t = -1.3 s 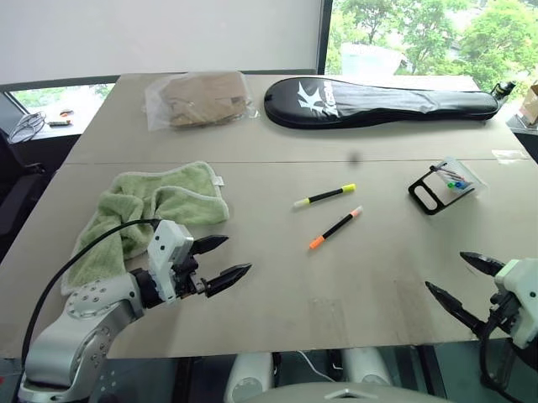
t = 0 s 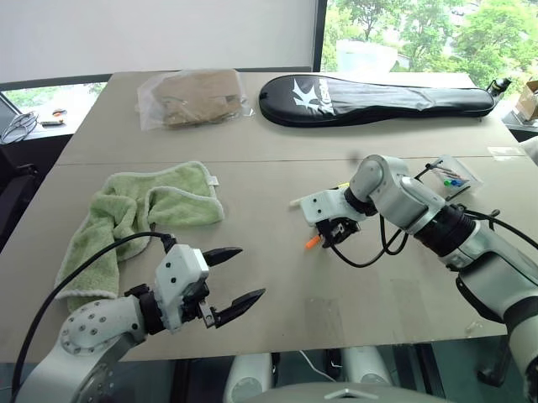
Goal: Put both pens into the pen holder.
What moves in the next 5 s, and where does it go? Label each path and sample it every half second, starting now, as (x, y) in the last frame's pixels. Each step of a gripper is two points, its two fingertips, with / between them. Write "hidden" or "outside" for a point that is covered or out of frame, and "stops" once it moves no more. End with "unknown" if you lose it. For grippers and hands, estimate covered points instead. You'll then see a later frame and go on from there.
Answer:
black pen with orange cap: (332, 228) (331, 190) (423, 131) (448, 139) (450, 151) (452, 160) (455, 170) stops
black pen with yellow cap: (323, 195) (323, 195) (323, 195) (323, 195) (325, 196) (328, 197) (331, 199) (350, 196) (359, 194) (451, 155) (466, 151)
left gripper: (243, 249)/(266, 289) (244, 219)/(271, 254) (255, 181)/(280, 210) (272, 180)/(293, 215) (288, 186)/(302, 214) (303, 191)/(312, 208) (319, 196)/(321, 202) (331, 199)/(333, 205) (338, 198)/(341, 208) (346, 170)/(359, 197) (350, 167)/(367, 200)
right gripper: (327, 227)/(335, 229) (319, 185)/(322, 181) (415, 116)/(420, 114) (438, 125)/(447, 122) (415, 155)/(432, 151) (386, 184)/(414, 181) (357, 214)/(395, 211) (345, 183)/(357, 187) (352, 174)/(358, 176) (439, 135)/(449, 132) (455, 133)/(467, 129)

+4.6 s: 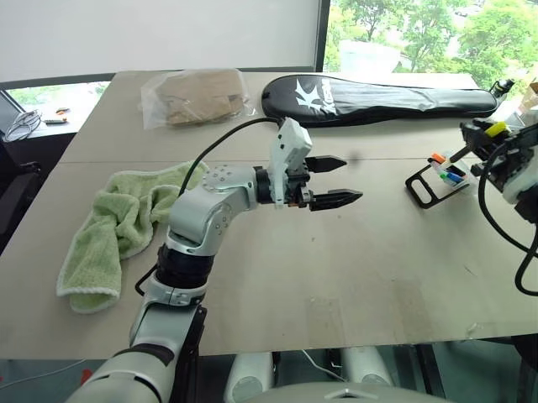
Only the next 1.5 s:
black pen with yellow cap: (474, 145) (464, 153) (455, 175) (460, 176)
left gripper: (347, 163)/(363, 194) (351, 168)/(368, 201) (350, 165)/(368, 199) (271, 187)/(293, 209)
right gripper: (460, 125)/(471, 121) (454, 135)/(467, 131) (425, 172)/(440, 165) (414, 221)/(451, 197)

